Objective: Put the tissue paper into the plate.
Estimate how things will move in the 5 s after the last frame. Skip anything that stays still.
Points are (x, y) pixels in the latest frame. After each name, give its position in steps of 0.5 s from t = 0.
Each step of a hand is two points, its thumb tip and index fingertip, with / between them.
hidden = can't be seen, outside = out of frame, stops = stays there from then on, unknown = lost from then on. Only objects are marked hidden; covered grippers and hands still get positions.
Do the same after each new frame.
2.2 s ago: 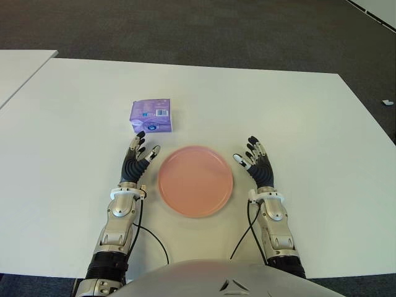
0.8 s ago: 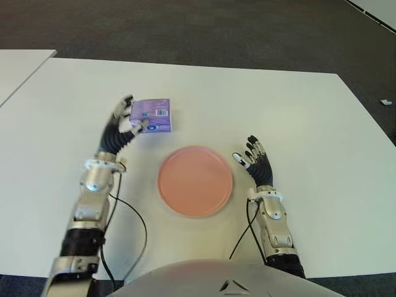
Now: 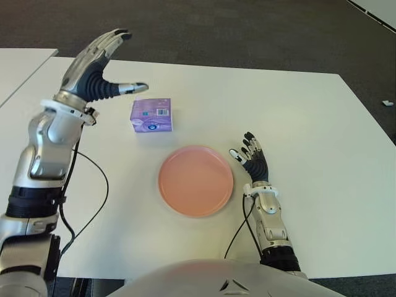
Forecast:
left robot hand: (147, 87)/(131, 35) (180, 115)/(179, 75) (180, 126)/(184, 92) (178, 129)/(183, 100) (172, 123)/(175, 95) (166, 113)/(166, 84) (165, 112)/(162, 84) (163, 111)/(158, 84) (163, 112)/(156, 86) (164, 114)/(157, 90) (164, 114)/(158, 91)

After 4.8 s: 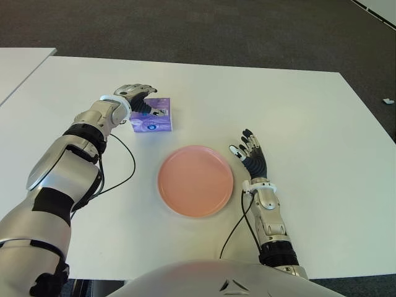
left robot hand: (163, 114)/(157, 91) (165, 114)/(159, 90) (164, 118)/(158, 93) (164, 123)/(158, 99) (165, 125)/(159, 101) (166, 126)/(159, 102) (166, 127)/(159, 103) (165, 128)/(158, 104) (166, 131)/(157, 106) (166, 133)/(158, 106) (166, 134)/(159, 106)

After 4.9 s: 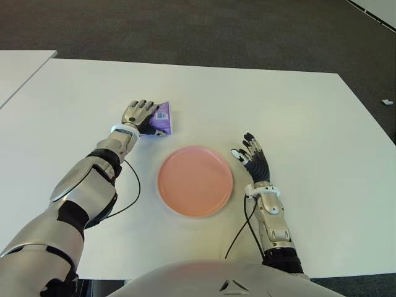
purple tissue pack: (153, 119) (154, 119) (155, 120) (158, 122) (159, 122) (163, 120) (173, 93) (195, 105) (210, 129) (206, 152) (200, 161)
left robot hand: (166, 134)/(158, 106) (166, 134)/(159, 106) (167, 134)/(161, 107) (170, 133)/(162, 108) (172, 132)/(163, 108) (178, 129)/(167, 105) (190, 106)/(175, 74) (204, 124)/(196, 82) (213, 153)/(214, 104) (210, 171)/(219, 128) (206, 178)/(218, 141)

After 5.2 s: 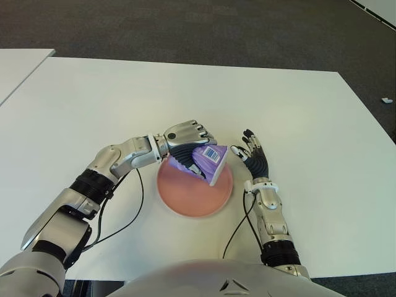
purple tissue pack: (199, 162) (199, 161) (200, 166) (197, 175) (193, 178) (191, 175) (189, 169) (188, 163) (190, 160) (191, 162) (192, 165)
left robot hand: (205, 178)/(217, 144) (205, 176)/(217, 144) (203, 182)/(218, 150) (200, 191)/(217, 158) (199, 195)/(220, 160) (197, 192)/(223, 154) (196, 186)/(220, 147) (195, 179)/(218, 140) (197, 175)/(218, 135) (198, 177)/(217, 140) (198, 180)/(217, 145)

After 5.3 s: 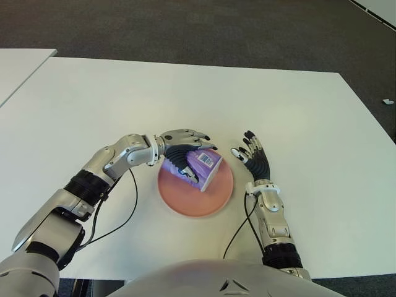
left robot hand: (197, 182)/(217, 148) (196, 183)/(217, 151) (194, 183)/(217, 150) (194, 181)/(217, 148) (194, 180)/(216, 149) (194, 180)/(215, 153) (192, 169)/(212, 150) (184, 113)/(204, 74) (157, 92)/(165, 50) (163, 111)/(164, 80) (169, 130)/(163, 111)

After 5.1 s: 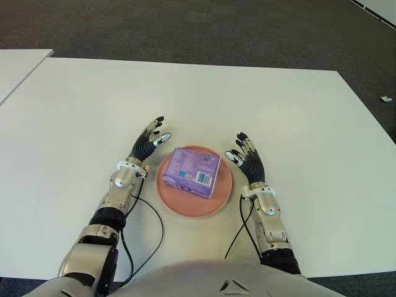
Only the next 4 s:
left robot hand: (170, 134)/(163, 117) (171, 136)/(161, 118) (166, 132)/(155, 112) (164, 130)/(149, 111) (156, 126)/(139, 111) (157, 129)/(142, 115) (157, 132)/(145, 118) (158, 136)/(147, 122) (157, 142)/(147, 127)

